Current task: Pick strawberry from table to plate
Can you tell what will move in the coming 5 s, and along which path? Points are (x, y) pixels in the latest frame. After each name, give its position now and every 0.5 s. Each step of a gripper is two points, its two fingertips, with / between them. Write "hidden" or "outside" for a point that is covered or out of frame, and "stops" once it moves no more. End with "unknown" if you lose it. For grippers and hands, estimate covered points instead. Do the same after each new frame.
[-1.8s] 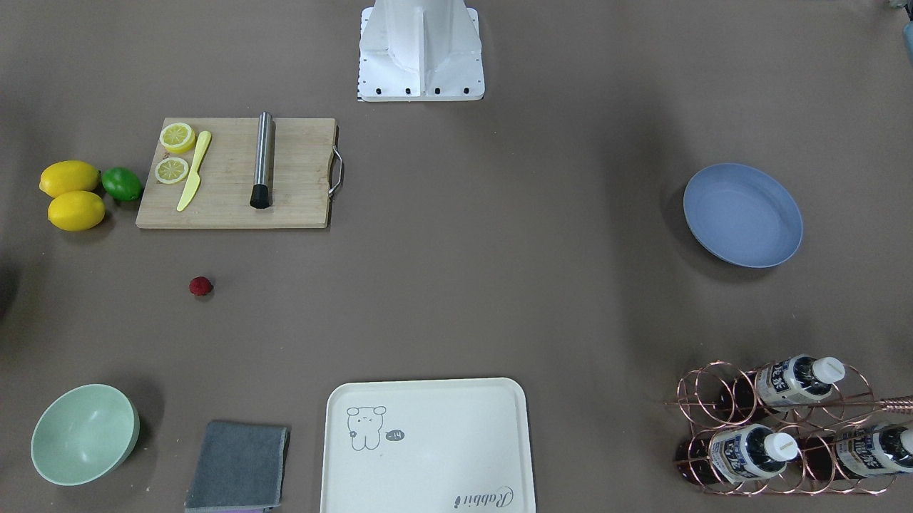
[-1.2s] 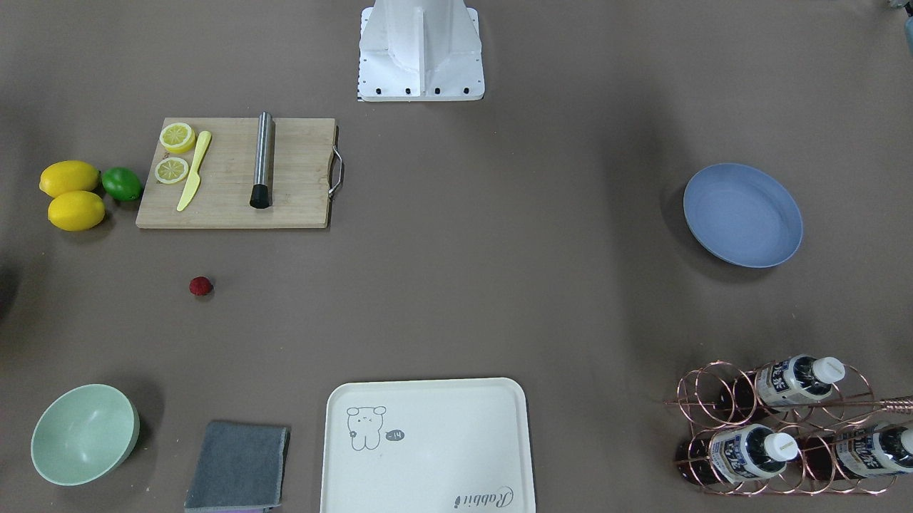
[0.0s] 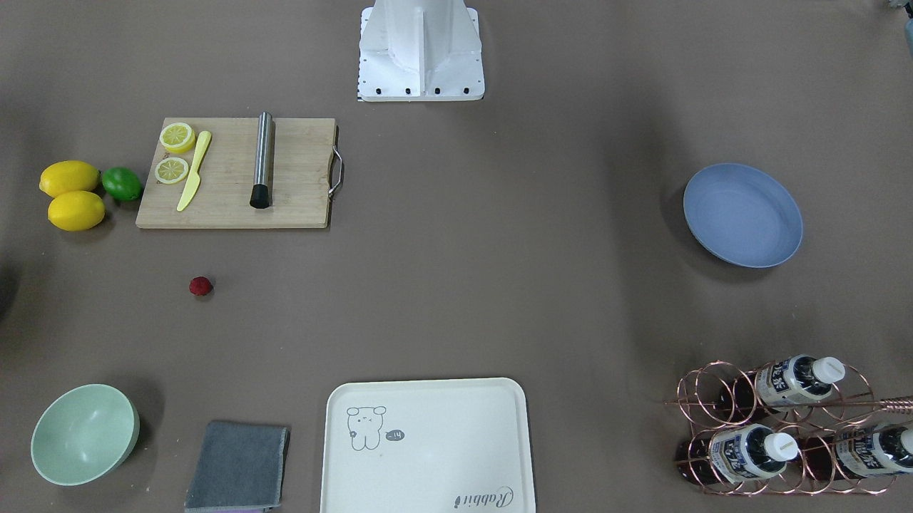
blue plate: (742, 215) (742, 215) (742, 215) (742, 215) (742, 215) (742, 215) (742, 215) (742, 215) (728, 214) (711, 212) (650, 208)
robot's left gripper: outside outside outside/(903, 185) outside/(904, 195) outside/(870, 209) (859, 222)/(816, 211) (831, 229)/(790, 219) (813, 235)/(778, 225) (793, 236)/(779, 232) (770, 223)/(767, 222) (728, 220)/(726, 219)
robot's right gripper: outside outside outside outside outside outside (51, 251)/outside (67, 253)/(14, 245) (76, 253)/(22, 246) (92, 253)/(37, 248) (123, 253)/(68, 251)

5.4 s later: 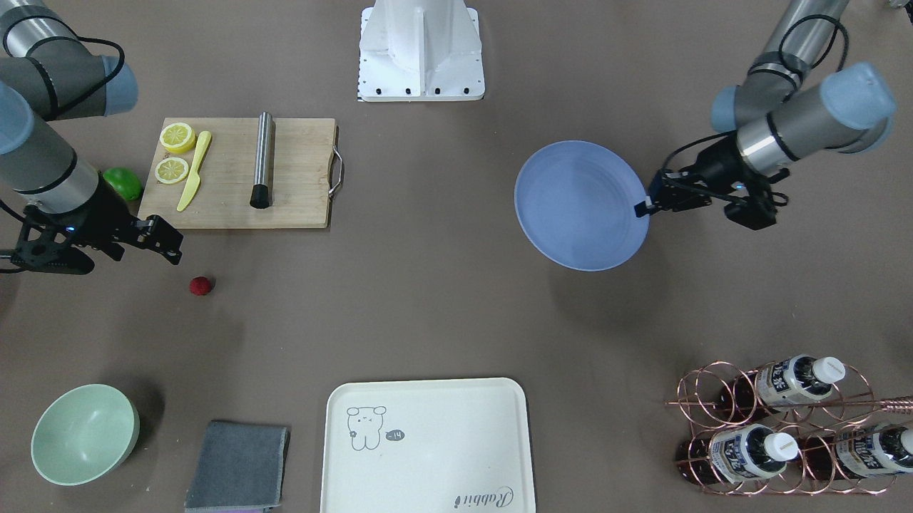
blue plate: (582, 205) (488, 191) (457, 186) (438, 178) (433, 179) (434, 185) stops
red strawberry: (201, 286) (201, 286) (201, 286) (201, 286) (201, 286) (201, 286) (201, 286) (226, 276) (252, 264) (307, 237) (371, 203)
robot's left gripper: (639, 215)/(637, 214) (545, 197)/(543, 196) (521, 191)/(519, 191) (494, 183)/(492, 183) (491, 180)/(489, 179) (499, 182)/(478, 176) (513, 184)/(471, 174) (512, 182)/(471, 171) (536, 202)/(492, 191) (624, 242)/(575, 224) (727, 253)/(675, 234)
robot's right gripper: (174, 260)/(120, 256) (199, 279)/(148, 274) (212, 291)/(162, 286) (217, 290)/(168, 286) (229, 286)/(183, 280) (217, 289)/(186, 285) (209, 295)/(192, 293) (210, 301)/(194, 298) (245, 281)/(228, 278) (339, 234)/(323, 231) (411, 190)/(396, 187)

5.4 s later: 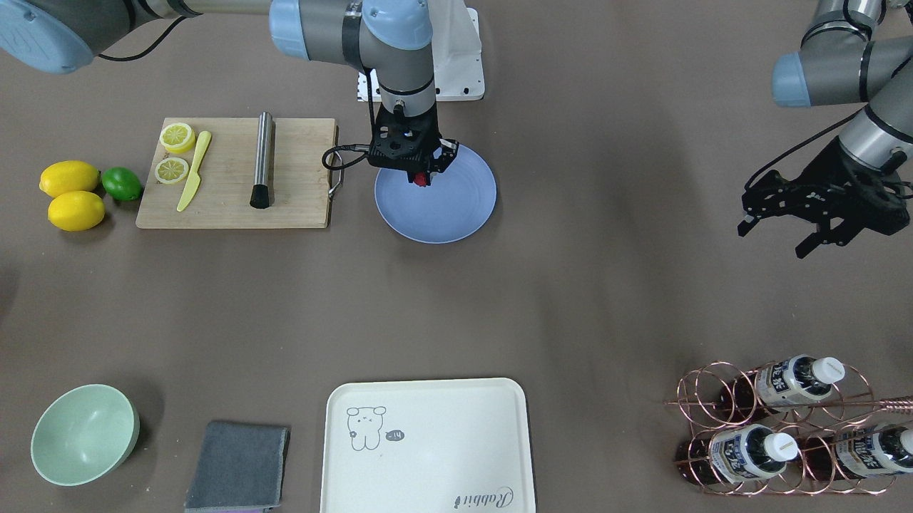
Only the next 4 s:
red strawberry: (421, 178) (427, 185) (432, 191) stops
robot's left gripper: (795, 254)/(742, 234) (838, 246)/(783, 228) (845, 246)/(789, 228) (849, 245)/(794, 227) outside/(859, 220) outside outside outside outside
robot's right gripper: (428, 184)/(413, 182) (434, 201)/(420, 199) (442, 200)/(428, 199) (444, 198)/(405, 192) (317, 207)/(260, 200) (57, 218)/outside outside outside outside

